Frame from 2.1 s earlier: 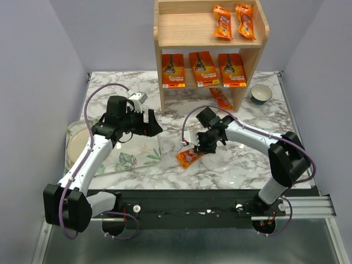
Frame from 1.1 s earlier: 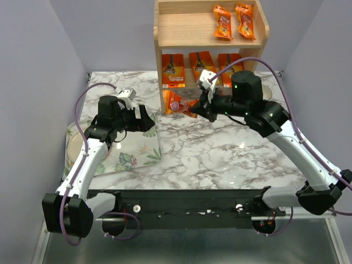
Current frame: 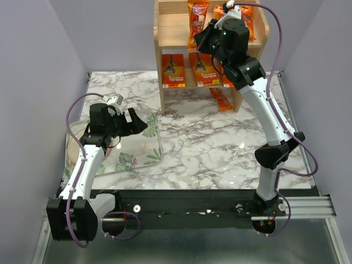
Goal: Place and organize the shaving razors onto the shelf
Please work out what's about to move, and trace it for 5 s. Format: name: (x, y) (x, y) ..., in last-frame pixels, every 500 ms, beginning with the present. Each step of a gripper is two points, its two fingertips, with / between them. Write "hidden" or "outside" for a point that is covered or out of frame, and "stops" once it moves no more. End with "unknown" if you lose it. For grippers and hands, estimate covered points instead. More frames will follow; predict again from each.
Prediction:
orange razor pouch: (197, 23) (180, 26) (179, 24) (180, 24) (185, 22) (186, 20) (187, 20) (187, 23) stops
robot's left gripper: (133, 127)/(147, 125) (132, 127)/(146, 124) (133, 127)/(146, 124) (133, 128)/(146, 125) (133, 127)/(145, 124) (130, 127)/(142, 123) (128, 129)/(141, 125) (133, 97)/(147, 96) (178, 42)/(178, 42) (181, 32)/(181, 32) (180, 29)/(180, 29)
robot's right gripper: (195, 36)/(195, 36) (187, 31)/(194, 32) (184, 33)/(194, 33) (191, 32)/(191, 32) (192, 32)/(192, 32) (197, 27)/(197, 27) (187, 23)/(201, 27) (197, 12)/(210, 18) (215, 18)/(233, 20) (211, 23)/(218, 23) (200, 25)/(207, 25)

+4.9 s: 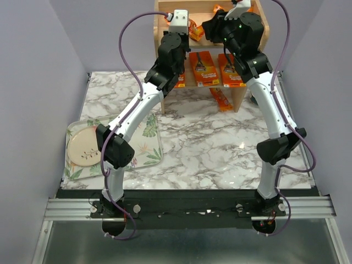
robot's left gripper: (179, 30)/(179, 30) (181, 26)/(181, 26) (185, 24)/(185, 24) (180, 23)/(182, 23) (167, 8)/(172, 8) outside (130, 39)/(155, 41) (136, 81)/(158, 87) (135, 85)/(156, 91) (133, 88)/(152, 91) (140, 91)/(157, 94)
robot's right gripper: (202, 23)/(209, 23) (196, 33)/(202, 33) (197, 32)/(204, 32) (198, 31)/(205, 31) (195, 32)/(202, 32) (191, 33)/(200, 32) (213, 76)/(227, 67) (210, 117)/(215, 106) (224, 116)/(225, 105) (232, 114)/(230, 103) (232, 110)/(230, 100)

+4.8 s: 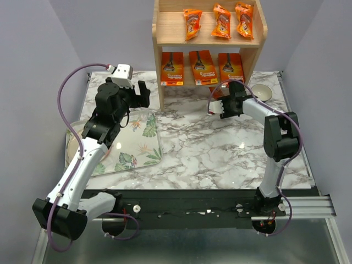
orange razor pouch: (192, 24) (192, 23) (194, 23) (194, 23) (194, 23) (193, 19) (192, 16) stops
robot's left gripper: (130, 88)/(149, 90) (164, 123)/(173, 126) (166, 115)/(178, 120) (171, 120)/(183, 126) (206, 118)/(218, 119) (223, 105)/(228, 101) (206, 111)/(212, 106) (217, 112)/(223, 107) (216, 104)/(220, 101) (216, 106)/(219, 104) (217, 108)/(219, 106)
robot's right gripper: (231, 111)/(230, 101) (230, 108)/(229, 97) (230, 103)/(230, 93) (229, 105)/(228, 96) (238, 116)/(242, 101) (240, 114)/(250, 100) (240, 112)/(252, 100) (240, 112)/(251, 100) (240, 115)/(251, 103) stops

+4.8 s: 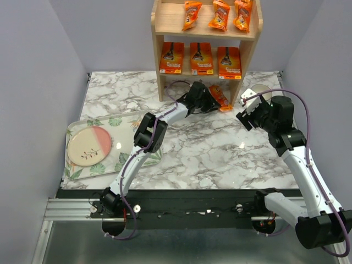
orange razor pouch: (221, 98) (210, 110) (199, 122) (191, 131) (189, 134) stops
robot's left gripper: (216, 108)/(219, 106) (219, 106)/(219, 106) (204, 125)/(204, 125) (183, 137)/(189, 137) (144, 81)/(158, 85) (145, 50)/(159, 53) (157, 46)/(157, 46) (155, 54)/(158, 54) (138, 86)/(153, 87) (172, 137)/(183, 140) (186, 139)/(193, 139)
robot's right gripper: (241, 116)/(253, 104) (241, 118)/(253, 106) (241, 106)/(255, 96) (246, 78)/(264, 74) (243, 54)/(260, 51) (240, 54)/(255, 52) (244, 52)/(250, 51) (245, 52)/(251, 51) (257, 66)/(279, 65) (234, 112)/(250, 109) (232, 119)/(247, 115)

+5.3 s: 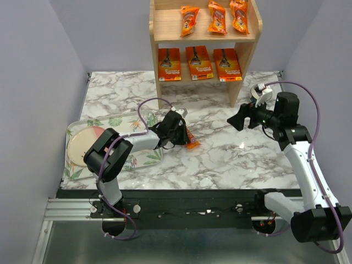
orange razor pouch: (188, 135) (194, 151) (188, 155) (183, 158) (182, 157) (183, 156) (187, 157) (188, 157) (189, 157) (190, 156) (189, 151)
robot's left gripper: (190, 142)/(190, 142) (190, 157)/(190, 157) (180, 146)/(173, 160) (179, 145)/(180, 147) (174, 164)/(174, 164) (173, 157)/(173, 157) (180, 134)/(183, 136) (175, 146)/(186, 149) (183, 165)/(193, 166) (191, 168)/(197, 168) (190, 164)/(192, 164)
robot's right gripper: (228, 119)/(242, 113) (226, 129)/(231, 110) (224, 138)/(226, 117) (223, 141)/(225, 122) (223, 139)/(225, 120) (222, 137)/(225, 117) (222, 134)/(226, 115) (222, 127)/(230, 111) (220, 119)/(230, 104) stops

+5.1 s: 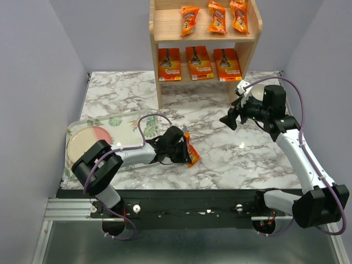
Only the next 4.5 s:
orange razor pouch: (189, 150) (188, 138) (185, 89) (175, 41) (169, 18) (169, 16) (167, 18) stops
robot's left gripper: (191, 162)/(191, 162) (187, 150)/(187, 150) (179, 108)/(179, 108) (169, 60)/(169, 60) (165, 35)/(165, 35) (165, 31)/(165, 31) (162, 36)/(162, 36) (157, 30)/(166, 36) (138, 18)/(156, 28) (131, 77)/(151, 86)
robot's right gripper: (220, 119)/(231, 104) (222, 119)/(233, 104) (224, 116)/(236, 100) (224, 116)/(235, 101) (224, 120)/(236, 105) (225, 120)/(236, 105) (225, 120)/(236, 105) (224, 121)/(236, 106) (224, 122)/(236, 107) (229, 114)/(245, 103)

